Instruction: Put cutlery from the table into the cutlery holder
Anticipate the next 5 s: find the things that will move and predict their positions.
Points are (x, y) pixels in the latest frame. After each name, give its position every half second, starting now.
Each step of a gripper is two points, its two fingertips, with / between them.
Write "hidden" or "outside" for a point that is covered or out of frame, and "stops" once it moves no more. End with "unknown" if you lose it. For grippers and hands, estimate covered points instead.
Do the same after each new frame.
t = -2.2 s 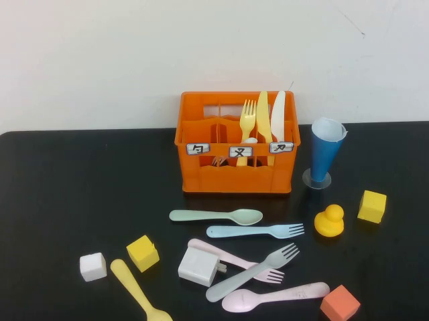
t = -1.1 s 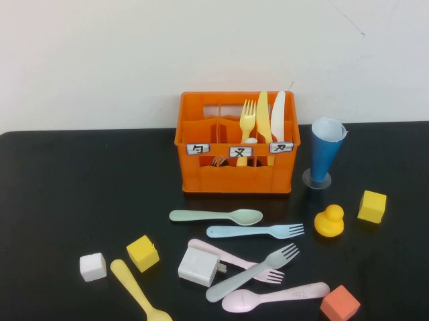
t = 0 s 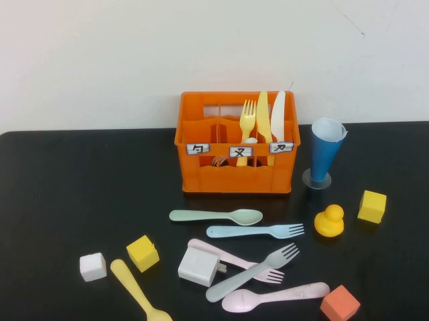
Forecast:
grey plastic fork: (253, 272) (253, 272) (253, 272) (253, 272) (253, 272) (253, 272) (253, 272) (254, 273) (255, 274) (255, 275) (260, 258)
pink plastic fork: (237, 261) (237, 261) (237, 261) (237, 261) (237, 261) (237, 261) (237, 261) (241, 257) (244, 255) stops
light blue plastic fork: (256, 231) (256, 231) (256, 231) (256, 231) (256, 231) (256, 231) (256, 231) (262, 229) (265, 228) stops
robot's left gripper: outside outside outside (38, 192)/(38, 192) (199, 230)/(199, 230) (242, 272)/(258, 291) (247, 272)/(262, 291) (251, 280)/(256, 286) (252, 283)/(254, 286) (247, 280)/(262, 299) (248, 286)/(254, 293)

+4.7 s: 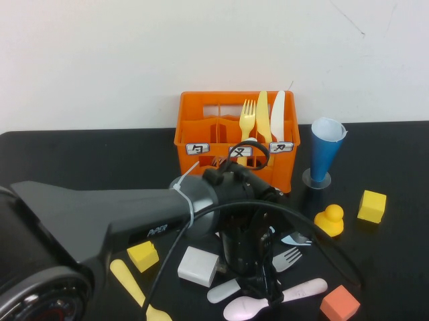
grey plastic fork: (255, 275) (263, 247) (284, 108) (225, 57) (235, 99) (243, 136) stops
pink plastic fork: (245, 255) (245, 255) (245, 255) (245, 255) (245, 255) (245, 255) (245, 255) (245, 255) (245, 256) (246, 257) (247, 271)
white USB charger: (200, 267) (200, 267) (200, 267) (200, 267) (200, 267) (200, 267) (200, 267) (200, 267) (199, 266) (199, 266) (193, 280)
robot's left gripper: (250, 284)/(259, 296) (258, 254)/(264, 261) (264, 126)/(273, 131) (227, 80)/(236, 81) (237, 115)/(247, 117) (248, 133)/(264, 141) (234, 276)/(234, 276) (252, 245)/(253, 267) (244, 254)/(241, 279) (253, 248)/(248, 270) (255, 289)/(255, 295)

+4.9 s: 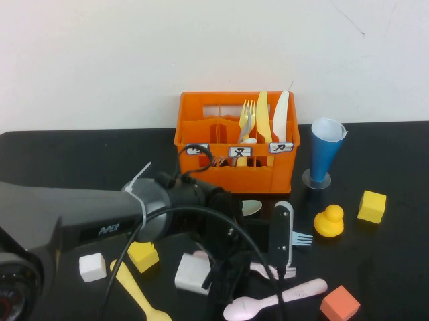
pink plastic fork: (245, 265) (252, 294) (254, 298) (256, 276) (225, 161) (214, 79) (229, 113) (223, 137) stops
pink plastic spoon: (274, 300) (279, 310) (281, 314) (284, 317) stops
white USB charger: (194, 274) (188, 302) (187, 307) stops
robot's left gripper: (251, 281)/(251, 287) (260, 307)/(261, 315) (263, 306)/outside (269, 294)/(270, 302) (221, 129)/(228, 132) (222, 93)/(228, 93) (241, 100)/(250, 101) (233, 116)/(249, 122) (256, 271)/(260, 275) (280, 319)/outside (302, 318)/outside

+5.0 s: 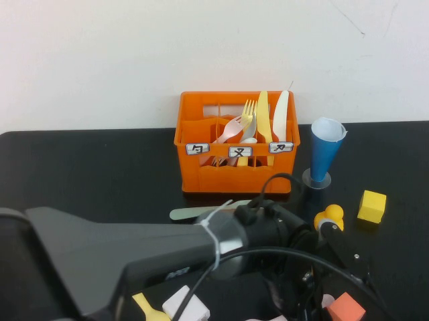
pink plastic spoon: (284, 318) (284, 318) (257, 207) (229, 108) (208, 71) (200, 102) (192, 151) stops
robot's left gripper: (302, 318)/outside outside (305, 250)/(313, 258) (213, 76)/(223, 78) (213, 65)/(221, 66) (199, 88)/(215, 89) (182, 69)/(186, 70) (96, 194)/(96, 195) (54, 226)/(54, 226) outside outside

